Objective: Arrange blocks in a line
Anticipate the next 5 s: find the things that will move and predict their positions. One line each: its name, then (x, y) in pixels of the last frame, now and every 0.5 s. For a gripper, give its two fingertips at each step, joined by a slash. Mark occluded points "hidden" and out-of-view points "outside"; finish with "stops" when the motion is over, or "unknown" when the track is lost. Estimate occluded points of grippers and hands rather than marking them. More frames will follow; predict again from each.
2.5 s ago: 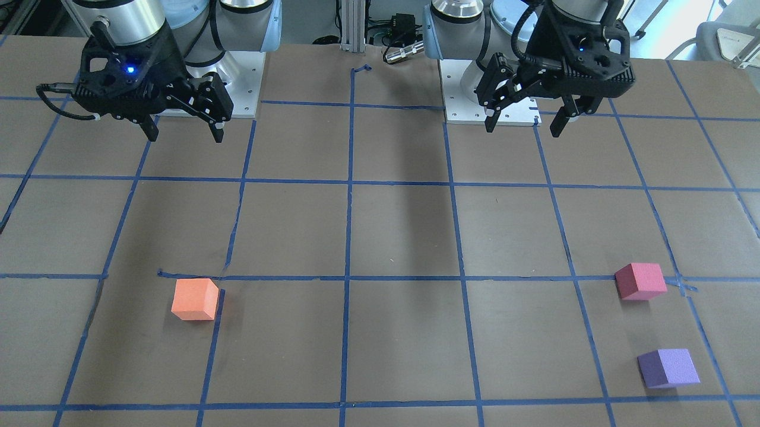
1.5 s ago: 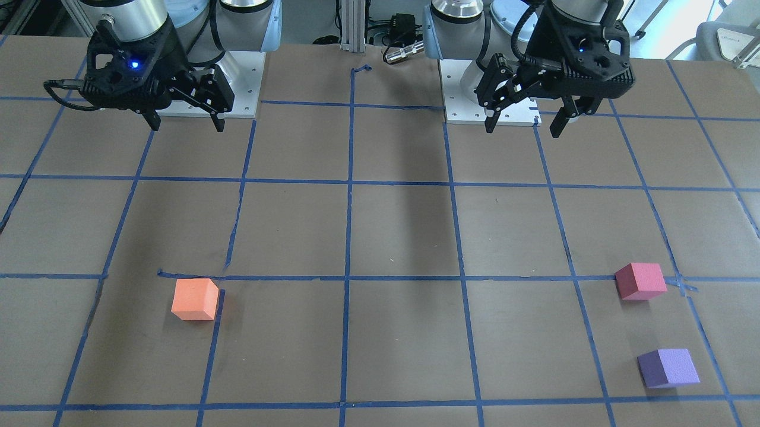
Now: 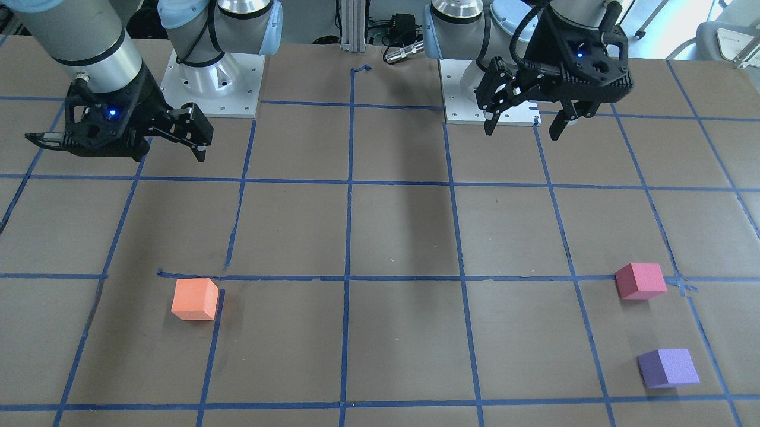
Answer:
orange block: (195, 299) (195, 299) (195, 299) (195, 299) (195, 299) (195, 299) (193, 301) (224, 304) (299, 310) (361, 337) (368, 340)
robot's left gripper: (548, 137)/(489, 133) (547, 137)/(492, 133) (532, 139)/(503, 137) (521, 139)/(513, 138) (518, 137)/(518, 137) (517, 137)/(517, 137) (517, 133)/(517, 133) (530, 137)/(505, 135) (548, 135)/(489, 129) (554, 129)/(494, 125) (555, 123)/(496, 120)
robot's right gripper: (202, 158)/(144, 158) (184, 222)/(127, 220) (196, 277)/(142, 277) (205, 297)/(155, 301) (211, 303)/(163, 307) (215, 305)/(169, 308) (210, 305)/(182, 307) (227, 310)/(198, 310) (315, 313)/(285, 312) (374, 331)/(346, 331) (387, 349)/(359, 349)

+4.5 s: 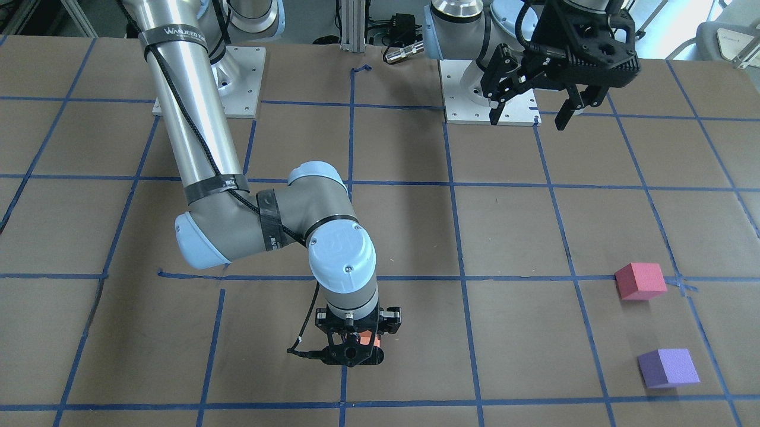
orange block: (363, 338) (368, 340) (373, 342) (375, 343) (375, 343) (375, 343) (375, 343) (375, 343) (375, 343) (375, 343) (386, 346)
robot's left gripper: (554, 129)/(494, 124) (555, 123)/(496, 120) (553, 128)/(494, 124) (552, 129)/(494, 126) (553, 130)/(494, 127) (556, 157)/(497, 154) (496, 239)/(439, 236) (427, 305)/(375, 304) (409, 327)/(362, 325) (395, 335)/(349, 333) (394, 337)/(351, 336)
robot's right gripper: (375, 332)/(347, 332) (387, 349)/(359, 350) (392, 344)/(346, 345) (344, 327)/(291, 329) (251, 263)/(189, 267) (205, 206)/(146, 210) (201, 185)/(139, 188) (202, 163)/(140, 165) (204, 148)/(143, 150) (209, 142)/(148, 146) (213, 140)/(152, 144)

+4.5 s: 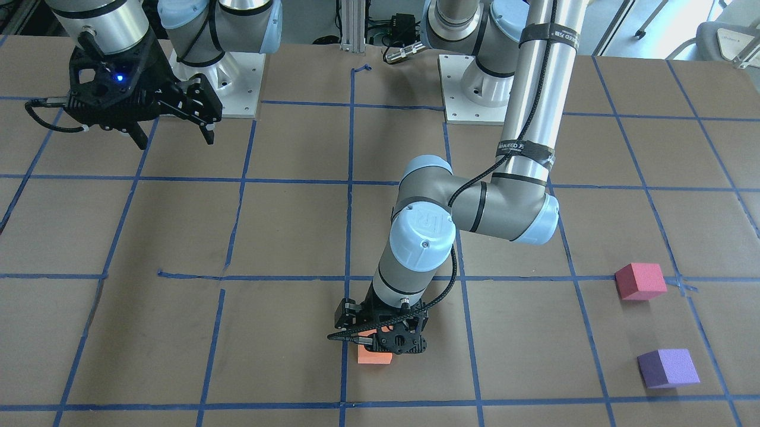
orange block: (375, 343) (386, 346) (397, 349) (519, 339) (648, 326) (677, 318) (676, 319) (667, 318) (659, 318) stops
robot's left gripper: (395, 335)/(349, 333) (394, 337)/(351, 336) (412, 343)/(386, 344) (525, 344)/(500, 345) (663, 315)/(639, 315) (694, 308)/(673, 305) (686, 314)/(666, 311) (679, 312)/(659, 310) (667, 314)/(649, 312) stops
robot's right gripper: (209, 141)/(148, 146) (213, 140)/(152, 145) (213, 141)/(152, 146) (211, 140)/(150, 145) (199, 141)/(136, 143) (198, 133)/(134, 135) (196, 133)/(132, 135) (196, 133)/(132, 134) (197, 133)/(133, 135) stops

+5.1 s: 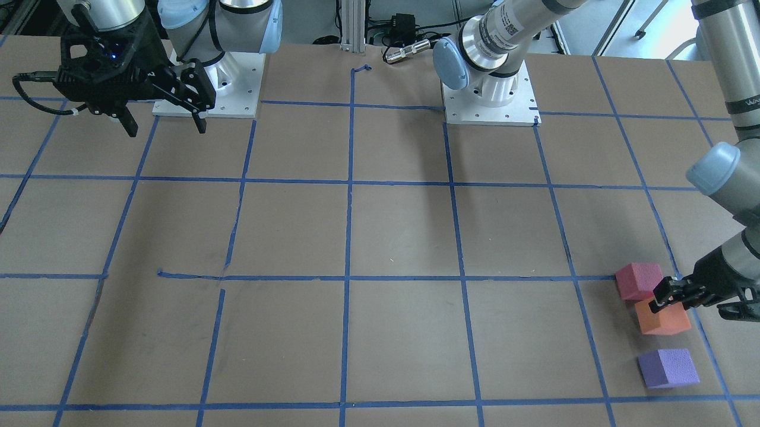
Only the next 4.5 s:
robot's left gripper: (670, 311)/(652, 310) (664, 311)/(646, 310) (661, 313)/(643, 312) (659, 313)/(642, 312) (664, 312)/(638, 310) (671, 309)/(642, 307) (683, 275)/(647, 270) (598, 221)/(550, 217) (519, 181)/(462, 179) (544, 157)/(486, 153)

